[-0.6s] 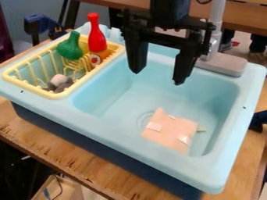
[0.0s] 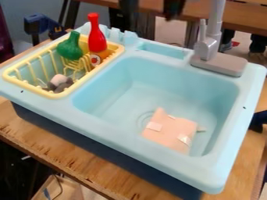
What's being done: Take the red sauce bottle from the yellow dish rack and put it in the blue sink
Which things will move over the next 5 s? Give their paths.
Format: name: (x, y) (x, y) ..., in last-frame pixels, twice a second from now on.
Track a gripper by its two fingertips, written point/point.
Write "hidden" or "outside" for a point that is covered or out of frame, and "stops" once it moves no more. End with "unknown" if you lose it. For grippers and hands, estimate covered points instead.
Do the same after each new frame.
red sauce bottle: (98, 44) (98, 44) (98, 44) (98, 44) (102, 34) (106, 22) (111, 10) (164, 43) (204, 76) (208, 86) (206, 92)
black robot gripper: (131, 17)/(170, 21) (116, 17)/(151, 23) (102, 18)/(133, 26) (87, 19)/(114, 28) outside outside outside outside (193, 58)/(214, 61) (200, 69)/(219, 73) (199, 76)/(218, 81)

